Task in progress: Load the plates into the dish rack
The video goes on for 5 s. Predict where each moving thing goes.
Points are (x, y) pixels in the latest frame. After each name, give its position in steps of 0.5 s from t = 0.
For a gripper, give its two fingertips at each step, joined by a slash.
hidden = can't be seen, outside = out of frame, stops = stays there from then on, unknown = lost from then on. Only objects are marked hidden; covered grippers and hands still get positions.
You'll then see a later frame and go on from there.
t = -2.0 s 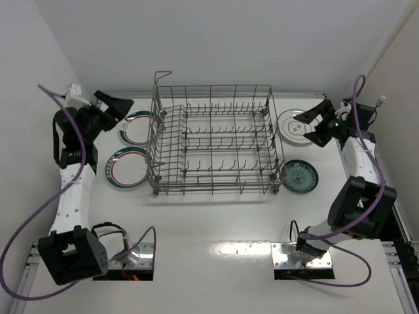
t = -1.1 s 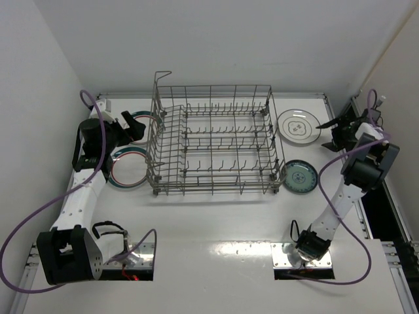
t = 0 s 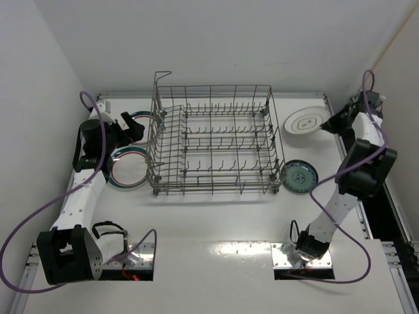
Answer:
white plate with thin dark rim: (307, 120) (304, 97) (276, 129) (276, 136) (269, 140) (264, 146) stops
small blue-green patterned plate: (299, 177) (299, 177) (299, 177) (299, 177) (299, 177) (299, 177) (299, 177) (299, 177) (299, 176) (294, 168) (308, 151)
robot's right gripper: (322, 125)/(322, 125) (320, 105)/(320, 105) (294, 128)/(294, 128) (295, 133)/(295, 133) (289, 131)/(289, 131) (273, 139)/(275, 139) (277, 132)/(302, 137) (311, 161)/(324, 179) (305, 175)/(311, 192) (299, 182)/(299, 182) (319, 154)/(319, 154)

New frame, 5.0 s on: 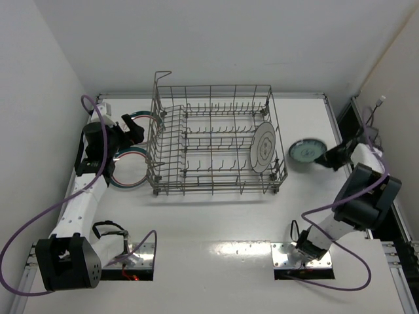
small blue-green patterned plate: (308, 150) (291, 129) (263, 121) (253, 132) (252, 137) (256, 134) (251, 143) (249, 147) stops
robot's left gripper: (123, 135)/(143, 128) (123, 135)/(143, 128) (123, 135)/(143, 129) (123, 135)/(143, 129) (123, 135)/(143, 129) (123, 135)/(143, 129) (123, 135)/(143, 129) (123, 135)/(143, 129) (119, 137)/(140, 130) (102, 155)/(119, 140) (110, 183)/(121, 165)
robot's right gripper: (316, 160)/(316, 160) (312, 108)/(312, 108) (278, 127)/(278, 127) (267, 135)/(267, 135) (267, 133)/(267, 133) (268, 135)/(268, 135) (259, 143)/(259, 143) (256, 148)/(256, 148) (252, 141)/(257, 140) (252, 133)/(256, 132) (251, 146)/(255, 145)

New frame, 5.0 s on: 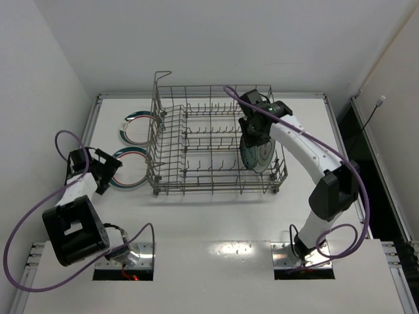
plate with green and red rim: (129, 167) (129, 167) (130, 161) (124, 135) (123, 110) (133, 101) (142, 93) (166, 94) (214, 115) (237, 127) (258, 140)
robot's left gripper: (110, 183)/(121, 165) (121, 188)/(125, 178) (120, 178)/(121, 177) (113, 158)/(113, 157) (114, 123)/(114, 123) (123, 116)/(123, 115) (106, 110)/(106, 110) (144, 106)/(144, 106) (189, 122)/(189, 121) (132, 114)/(145, 102) (115, 137)/(126, 123)
robot's right gripper: (251, 146)/(255, 145) (253, 144)/(258, 143) (253, 142)/(258, 141) (253, 140)/(258, 140) (240, 142)/(247, 142) (223, 127)/(227, 131) (222, 128)/(225, 132) (221, 123)/(223, 126) (220, 121)/(221, 122) (249, 119)/(251, 119) (268, 130)/(268, 130)

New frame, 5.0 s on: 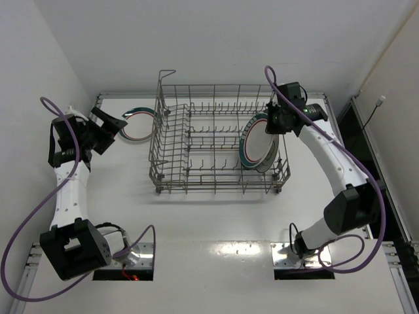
plate with green and red rim: (258, 140) (249, 143) (245, 144) stops
plate with green and red rim: (139, 124) (139, 124) (139, 124) (139, 124) (142, 120) (143, 119) (142, 120) (142, 120) (142, 120) (138, 112) (122, 77)
robot's left gripper: (115, 137)/(126, 123) (115, 140)/(126, 125) (118, 145)/(128, 130) (125, 152)/(133, 136) (134, 139)/(138, 131) (126, 128)/(126, 128) (98, 85)/(102, 79) (126, 143)/(131, 130) (129, 134)/(134, 121) (132, 125)/(132, 125) (104, 81)/(104, 81)
robot's right gripper: (268, 130)/(268, 130) (256, 131)/(257, 131) (250, 133)/(252, 133) (250, 123)/(257, 122) (253, 127)/(260, 126) (254, 127)/(261, 126) (245, 129)/(252, 128) (243, 132)/(250, 131) (249, 130)/(256, 129) (253, 131)/(260, 130) (245, 129)/(252, 128)

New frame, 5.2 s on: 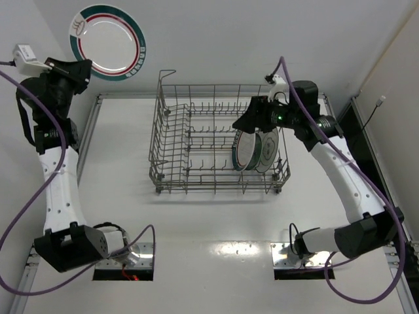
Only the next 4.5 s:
plate with green and red rim: (108, 43) (183, 88) (219, 104) (234, 115) (239, 130) (238, 126) (237, 131) (233, 142) (231, 147) (231, 147)
robot's left gripper: (91, 60)/(91, 60) (166, 102)/(166, 102) (190, 108)/(193, 106) (146, 106)/(161, 98) (134, 114)/(151, 106) (132, 114)/(149, 106) (131, 115)/(148, 107) (127, 115)/(145, 108) (123, 118)/(144, 109) (120, 132)/(143, 123)
robot's right gripper: (234, 125)/(245, 123) (229, 113)/(234, 110) (234, 113)/(234, 113) (256, 119)/(257, 119) (253, 131)/(253, 131) (247, 131)/(247, 131) (250, 130)/(251, 130) (239, 144)/(239, 144) (227, 143)/(248, 141) (246, 146)/(273, 139)

